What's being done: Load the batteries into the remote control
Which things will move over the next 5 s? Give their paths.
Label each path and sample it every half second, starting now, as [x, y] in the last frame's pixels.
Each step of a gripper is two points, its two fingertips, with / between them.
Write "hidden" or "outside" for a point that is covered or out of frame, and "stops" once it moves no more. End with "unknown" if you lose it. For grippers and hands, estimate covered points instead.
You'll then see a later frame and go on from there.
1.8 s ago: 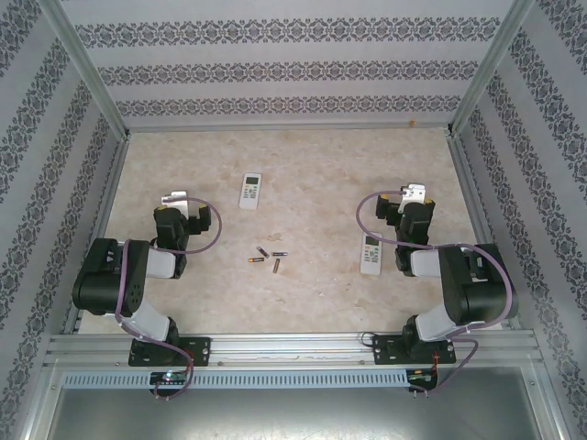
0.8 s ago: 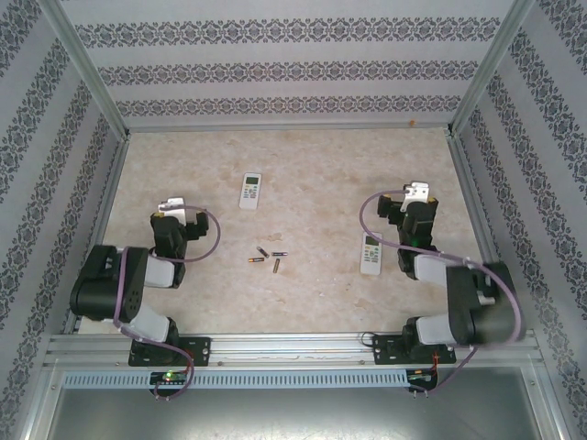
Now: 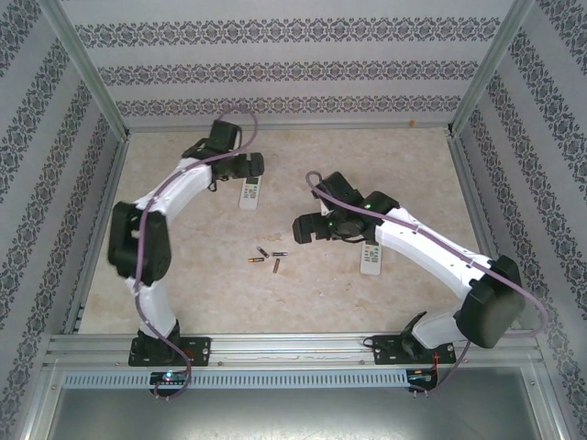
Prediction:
white remote control: [250, 191] [250, 191] [258, 191] [283, 146] [301, 116] [304, 115] [296, 151] [289, 168] [287, 151] [284, 141] [283, 138]
white battery cover: hidden hidden hidden hidden hidden hidden [300, 176] [296, 184] [298, 171] [297, 160] [297, 158]
robot's left gripper: [225, 169]/[255, 166] [239, 183]/[265, 186] [251, 184]/[265, 185] [283, 133]/[292, 129] [298, 106]/[300, 98] [302, 105]/[301, 97] [274, 128]/[288, 119] [284, 169]/[288, 165] [285, 149]/[287, 148] [282, 137]/[283, 136] [280, 132]/[281, 131]
robot's right gripper: [301, 232]/[333, 228] [304, 240]/[337, 234] [311, 225]/[344, 224] [324, 167]/[344, 180] [296, 136]/[306, 149] [296, 136]/[300, 142] [294, 174]/[308, 171] [285, 195]/[299, 188] [303, 153]/[326, 165] [302, 148]/[307, 162] [301, 148]/[303, 154]

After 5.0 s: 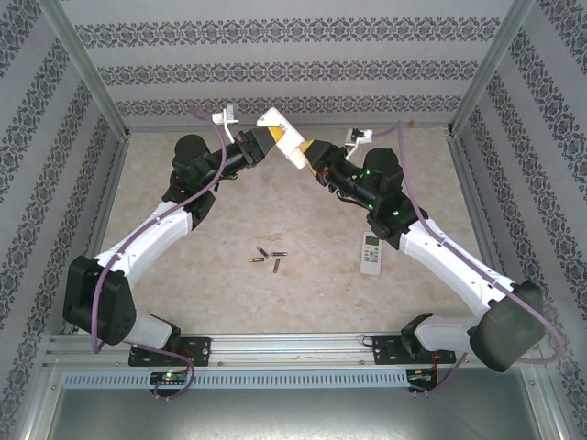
white remote control: [283, 138] [283, 141] [281, 147] [270, 136] [264, 130] [266, 132] [265, 135] [263, 141] [262, 147] [264, 159] [268, 165]
white battery cover: [297, 158] [297, 159] [296, 164] [287, 150] [283, 143] [284, 145] [290, 151] [305, 163] [320, 176] [324, 198] [327, 211]
robot's left gripper: [280, 132]/[281, 131] [279, 134]/[280, 133] [276, 141]/[276, 139] [255, 124]/[255, 123] [259, 127]/[259, 125] [260, 127]/[260, 126] [259, 130]/[259, 129] [262, 138]/[264, 137] [258, 143]/[259, 142] [258, 160]/[260, 159] [264, 165]/[266, 163]
robot's right gripper: [301, 148]/[303, 154] [301, 153]/[303, 158] [300, 160]/[302, 165] [302, 159]/[305, 167] [289, 145]/[292, 153] [288, 145]/[289, 149] [288, 152]/[289, 154] [313, 166]/[314, 167] [324, 177]/[325, 178] [327, 202]/[329, 203] [330, 180]/[351, 188]

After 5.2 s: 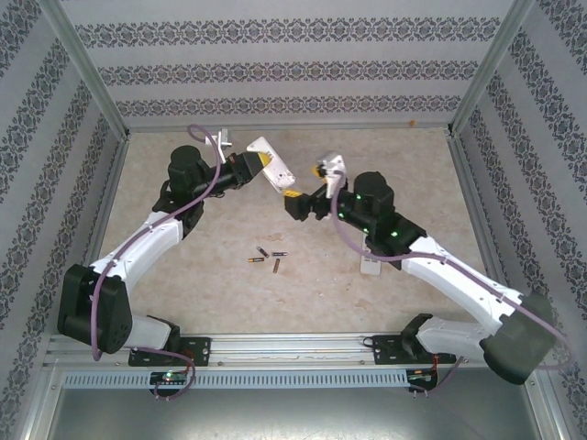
white remote control: [271, 164] [271, 162] [302, 217] [307, 277] stops
robot's left gripper: [267, 160]/[269, 159] [268, 159]/[270, 158] [218, 168]/[245, 167] [211, 189]/[241, 190] [212, 190]/[242, 191] [215, 194]/[244, 195] [215, 194]/[244, 195] [215, 194]/[244, 195] [241, 209]/[266, 212] [267, 250]/[292, 254] [267, 247]/[292, 251]
robot's right gripper: [286, 190]/[313, 171] [269, 180]/[281, 168] [306, 232]/[312, 215] [318, 287]/[316, 268] [309, 280]/[311, 254] [270, 244]/[279, 231] [273, 256]/[280, 247] [278, 252]/[280, 250] [316, 240]/[317, 240] [331, 276]/[331, 277] [323, 276]/[325, 277]

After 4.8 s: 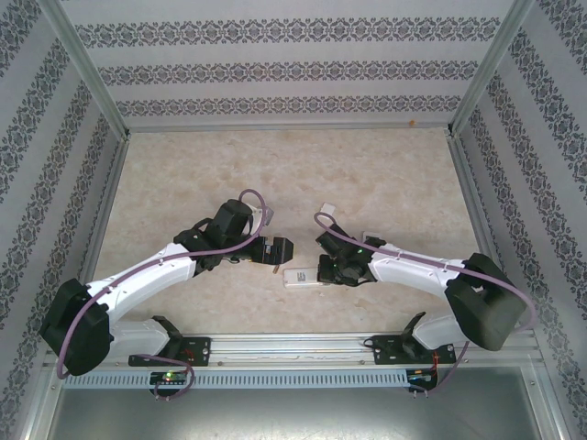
robot's left gripper: [267, 248]/[292, 252] [266, 249]/[292, 253] [273, 266]/[294, 268] [280, 279]/[297, 280] stops

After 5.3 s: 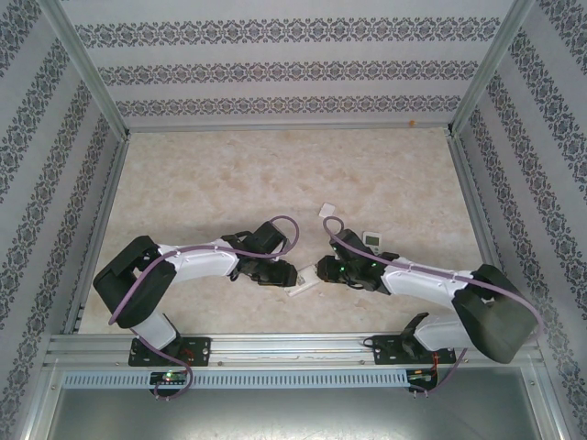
robot's left gripper: [280, 281]/[292, 282] [271, 267]/[285, 269] [267, 254]/[284, 257] [212, 218]/[234, 213] [214, 230]/[240, 226] [210, 233]/[237, 229] [208, 235]/[235, 229] [211, 236]/[237, 230] [231, 239]/[256, 235] stops
robot's right gripper: [320, 269]/[326, 270] [326, 266]/[334, 267] [316, 256]/[328, 258] [276, 243]/[288, 246] [269, 252]/[281, 250] [262, 239]/[269, 230] [255, 251]/[263, 245] [262, 240]/[263, 240] [318, 263]/[319, 263] [323, 281]/[323, 281] [322, 286]/[324, 287]

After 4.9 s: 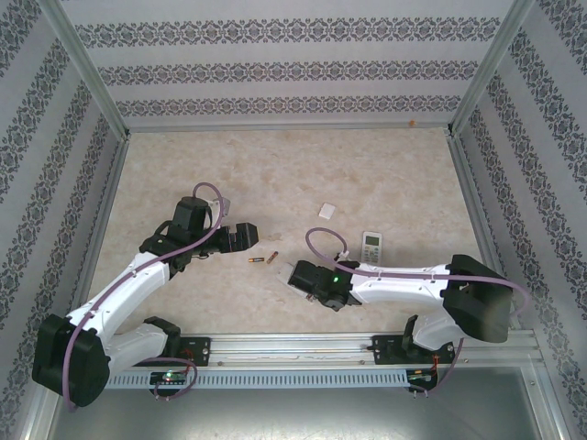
robot's left gripper: [232, 238]/[257, 235] [232, 238]/[258, 236] [237, 240]/[260, 238] [263, 256]/[283, 258] [269, 263]/[285, 266] [277, 273]/[287, 274] [276, 279]/[286, 279] [261, 262]/[282, 264] [260, 269]/[281, 270] [259, 267]/[281, 268] [252, 263]/[275, 264]
robot's right gripper: [323, 286]/[323, 286] [321, 285]/[324, 287] [318, 284]/[324, 288] [323, 286]/[327, 289] [319, 290]/[322, 291] [316, 296]/[317, 296] [315, 296]/[317, 297] [318, 282]/[320, 283] [313, 277]/[320, 279] [314, 293]/[322, 294] [314, 285]/[318, 285]

